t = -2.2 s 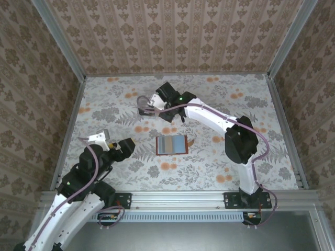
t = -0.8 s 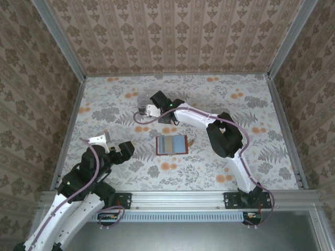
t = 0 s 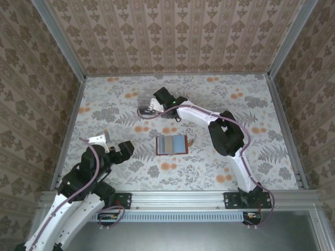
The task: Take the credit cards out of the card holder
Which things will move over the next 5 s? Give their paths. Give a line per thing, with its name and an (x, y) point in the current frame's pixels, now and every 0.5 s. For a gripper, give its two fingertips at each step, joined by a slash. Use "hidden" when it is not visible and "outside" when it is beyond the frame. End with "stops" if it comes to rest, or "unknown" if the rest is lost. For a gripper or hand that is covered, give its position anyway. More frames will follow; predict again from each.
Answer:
robot's left gripper: (114, 148)/(130, 143) (117, 148)/(133, 143) (135, 147)/(148, 143) (151, 148)/(160, 145) (159, 147)/(167, 144) (161, 147)/(169, 145) (162, 143)/(171, 141) (161, 147)/(171, 145) (161, 147)/(170, 146) (166, 147)/(175, 145) (167, 147)/(178, 143)
robot's right gripper: (168, 109)/(169, 106) (168, 109)/(170, 106) (177, 122)/(178, 121) (184, 143)/(185, 142) (183, 142)/(185, 142) (183, 145)/(184, 144) stops

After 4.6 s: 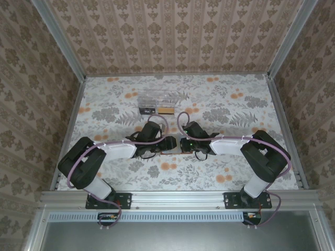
gold credit card with black stripe: (172, 144) (173, 144) (173, 143) (177, 143) (183, 142) (184, 142) (184, 142) (177, 144) stops
robot's left gripper: (166, 147)/(175, 145) (167, 146)/(179, 143) (169, 145)/(179, 143) (175, 145)/(185, 143) (184, 144)/(195, 142) (186, 140)/(197, 138) (188, 142)/(198, 140) (172, 137)/(181, 136) (166, 147)/(166, 147) (170, 147)/(170, 147) (170, 148)/(170, 148)
robot's right gripper: (182, 146)/(182, 146) (182, 146)/(183, 146) (183, 145)/(184, 144) (195, 144)/(197, 144) (198, 143)/(200, 143) (199, 141)/(201, 141) (204, 142)/(207, 142) (195, 143)/(197, 143) (181, 144)/(183, 145) stops

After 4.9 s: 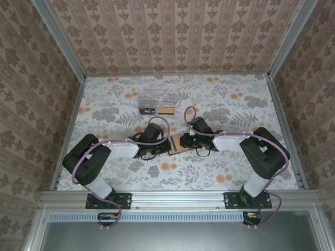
red card holder: (182, 143) (182, 142) (182, 142) (182, 142) (181, 142) (181, 142) (183, 142) (187, 141) (190, 140) stops
gold credit card with black stripe: (177, 143) (177, 143) (181, 141) (183, 141) (182, 141) (181, 141) (185, 140) (190, 138) (195, 136) (200, 134) (198, 129)
gold credit card: hidden hidden (177, 143) (177, 143) (176, 143) (175, 143) (178, 142) (182, 141) (185, 139) stops
robot's left gripper: (169, 148)/(170, 148) (170, 148)/(170, 148) (170, 148)/(170, 148) (167, 144)/(170, 144) (178, 144)/(178, 144) (178, 144)/(178, 144) (178, 144)/(178, 144) (177, 142)/(178, 142) (176, 144)/(177, 144) (176, 144)/(177, 144) (169, 136)/(174, 136)
robot's right gripper: (180, 143)/(182, 143) (181, 142)/(181, 142) (188, 140)/(189, 141) (188, 140)/(188, 140) (187, 142)/(187, 142) (184, 142)/(185, 142) (184, 142)/(184, 142) (190, 139)/(191, 139) (199, 135)/(199, 135) (206, 137)/(206, 137) (205, 131)/(205, 131)

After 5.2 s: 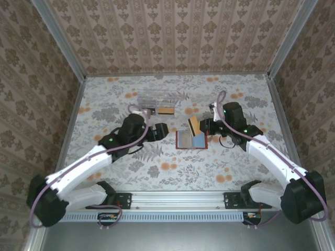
gold credit card with black stripe: (194, 126) (179, 116) (166, 109) stops
robot's left gripper: (152, 131)/(166, 129) (120, 136)/(136, 132) (114, 143)/(131, 138) (111, 145)/(128, 140) (110, 146)/(127, 141) (110, 147)/(127, 141) (110, 147)/(127, 141) (112, 146)/(129, 141) (133, 144)/(148, 140) (161, 144)/(173, 142) (176, 141)/(187, 139)
robot's right gripper: (198, 125)/(199, 125) (173, 115)/(174, 115) (165, 110)/(165, 110) (165, 111)/(165, 110) (165, 111)/(165, 111) (166, 110)/(166, 110) (167, 110)/(168, 106) (168, 109)/(169, 105) (186, 113)/(189, 112) (203, 137)/(206, 138) (202, 139)/(205, 140)

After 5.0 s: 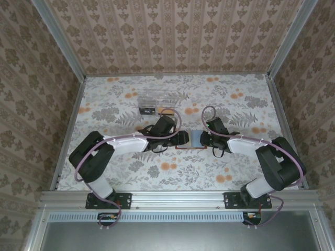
robot's left gripper: (176, 141)/(187, 139) (178, 144)/(189, 142) (181, 143)/(192, 141) (184, 142)/(196, 139) (193, 139)/(204, 137) (200, 140)/(211, 138) (187, 135)/(195, 134) (179, 140)/(179, 140) (181, 140)/(181, 140) stops
robot's right gripper: (202, 139)/(205, 140) (201, 139)/(204, 140) (201, 139)/(204, 140) (200, 140)/(203, 140) (207, 140)/(209, 140) (218, 138)/(222, 139) (209, 137)/(213, 138) (192, 136)/(194, 136) stops

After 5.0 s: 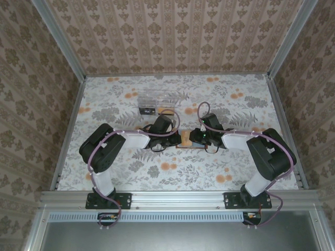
red card holder: (191, 139) (191, 139) (193, 138) (197, 138) (200, 138) (201, 138) (200, 138) (200, 139) (199, 140) (197, 140) (196, 140)
gold credit card: (186, 138) (186, 138) (189, 138) (196, 137) (198, 137) (199, 138) (199, 138) (202, 139) (204, 140) (208, 140) (210, 140)
robot's left gripper: (180, 142)/(180, 142) (181, 142)/(181, 142) (181, 142)/(181, 142) (180, 143)/(180, 143) (180, 144)/(180, 144) (194, 134)/(194, 134) (191, 141)/(191, 141) (189, 141)/(189, 141) (189, 142)/(189, 142) (187, 141)/(187, 141) (185, 141)/(185, 141)
robot's right gripper: (190, 138)/(193, 139) (189, 138)/(191, 138) (195, 137)/(195, 138) (201, 136)/(201, 137) (204, 137)/(204, 137) (203, 138)/(203, 138) (203, 138)/(204, 138) (208, 140)/(209, 140) (209, 141)/(209, 141) (212, 141)/(212, 141) (216, 139)/(217, 140)

